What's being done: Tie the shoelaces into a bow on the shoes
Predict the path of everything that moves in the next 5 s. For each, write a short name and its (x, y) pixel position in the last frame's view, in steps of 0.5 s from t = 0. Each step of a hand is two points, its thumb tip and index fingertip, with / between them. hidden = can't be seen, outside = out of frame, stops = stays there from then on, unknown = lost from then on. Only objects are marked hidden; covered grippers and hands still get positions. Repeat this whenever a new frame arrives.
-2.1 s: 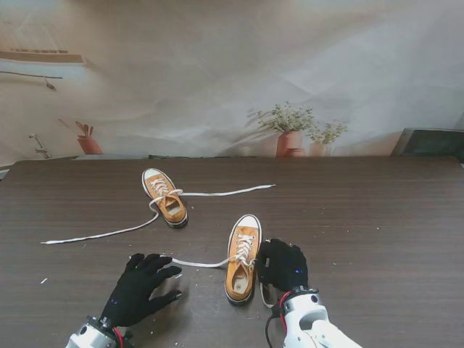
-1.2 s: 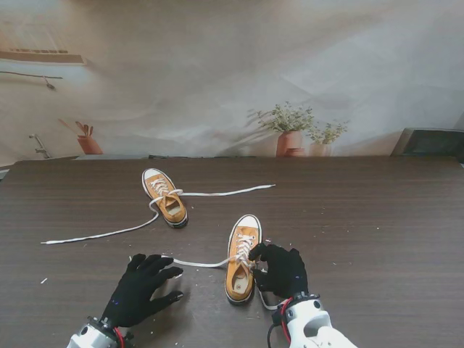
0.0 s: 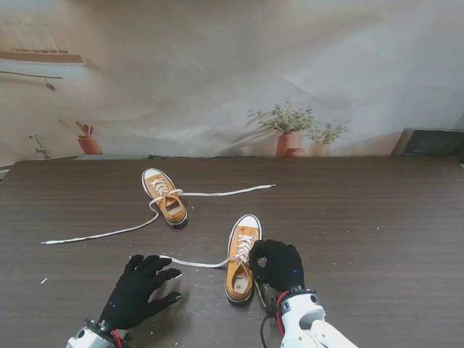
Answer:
left robot hand: (180, 297)/(181, 273) (182, 297)/(182, 273) (182, 297)/(182, 273) (181, 296)/(182, 273) (182, 296)/(182, 273) (184, 296)/(184, 272) (190, 291)/(186, 269) (197, 286)/(191, 264) (212, 276)/(212, 249) (217, 270)/(218, 248) (222, 264)/(223, 247)
right robot hand: (252, 266)/(252, 260) (254, 260)/(256, 252) (249, 269)/(255, 253) (247, 273)/(253, 260) (257, 263)/(260, 256) (256, 256)/(261, 254) (266, 263)/(270, 258) (274, 269)/(277, 262) (271, 272)/(276, 265) stops

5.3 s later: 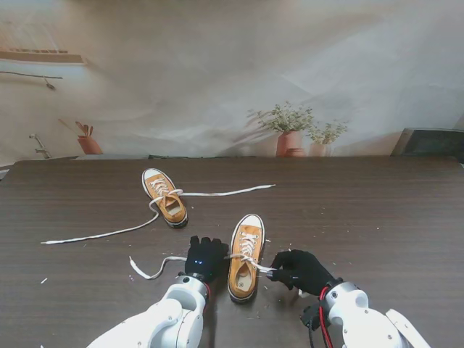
white shoelace: (239, 258) (241, 257) (241, 256) (241, 256) (242, 257) (243, 256) (243, 257) (244, 257) (245, 256) (246, 254) (249, 253)
left robot hand: (225, 260)/(226, 246) (226, 255)/(220, 243) (221, 248)/(211, 238) (214, 250)/(203, 243) (206, 255)/(195, 247) (207, 258)/(196, 246) (207, 259)/(198, 249) (206, 260)/(198, 251) (201, 261)/(195, 253) (202, 262)/(199, 253) (222, 261)/(223, 246)
right robot hand: (269, 274)/(273, 267) (263, 277)/(268, 270) (264, 272)/(270, 265) (280, 269)/(286, 264) (297, 268)/(302, 263) (299, 259)/(300, 251) (297, 259)/(286, 259) (301, 262)/(297, 253) (304, 268)/(296, 242) (297, 255)/(288, 231) (288, 246)/(279, 225)

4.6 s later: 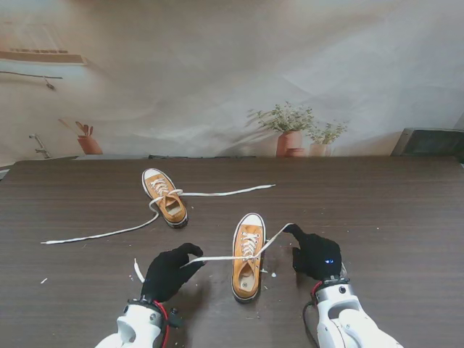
white shoelace: (246, 254) (250, 253) (252, 252) (252, 253) (253, 256) (252, 257) (249, 257) (243, 256) (241, 253) (238, 257) (241, 261)
left robot hand: (203, 262)/(201, 252) (229, 260)/(230, 244) (251, 259)/(254, 238) (265, 263)/(265, 243) (269, 274)/(267, 252) (266, 276)/(263, 256) (246, 274)/(248, 254) (226, 273)/(227, 247) (206, 246)/(198, 232) (183, 262)/(176, 248) (211, 302)/(207, 286)
right robot hand: (295, 250)/(286, 228) (286, 245)/(277, 224) (278, 242)/(268, 222) (272, 244)/(258, 226) (268, 243)/(259, 226) (256, 243)/(254, 227) (253, 239)/(254, 226) (253, 240)/(254, 226) (253, 241)/(255, 227) (256, 242)/(257, 228) (259, 241)/(261, 226)

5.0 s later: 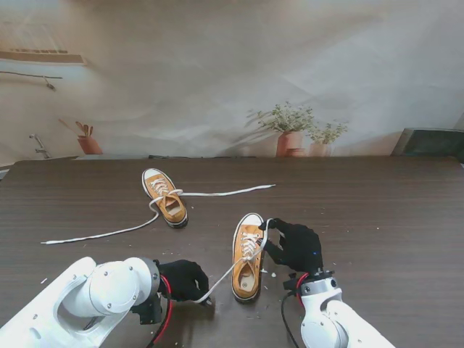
left robot hand: (211, 302)/(207, 286) (229, 291)/(231, 299) (227, 279)/(235, 291) (223, 265)/(237, 267) (222, 256)/(233, 249) (225, 253)/(230, 237) (233, 256)/(236, 236) (236, 257)/(239, 233) (237, 260)/(242, 234) (236, 262)/(244, 234) (235, 266)/(242, 236)
right robot hand: (259, 241)/(261, 226) (258, 242)/(260, 228) (256, 243)/(257, 229) (255, 243)/(256, 230) (254, 243)/(253, 230) (252, 246)/(250, 235) (245, 249)/(247, 242) (241, 252)/(244, 243) (239, 255)/(241, 246) (238, 258)/(241, 248) (235, 262)/(241, 250)

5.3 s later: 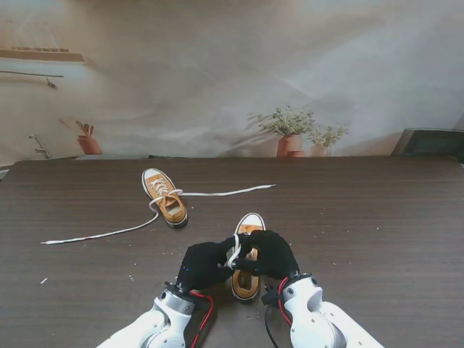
left robot hand: (234, 268)/(241, 237) (235, 267)/(242, 237) (236, 266)/(242, 237) (237, 265)/(242, 237) (238, 264)/(243, 236) (240, 263)/(244, 236) (238, 262)/(240, 239) (236, 259)/(236, 242) (235, 258)/(234, 243) (233, 260)/(233, 248) (232, 264)/(234, 246)

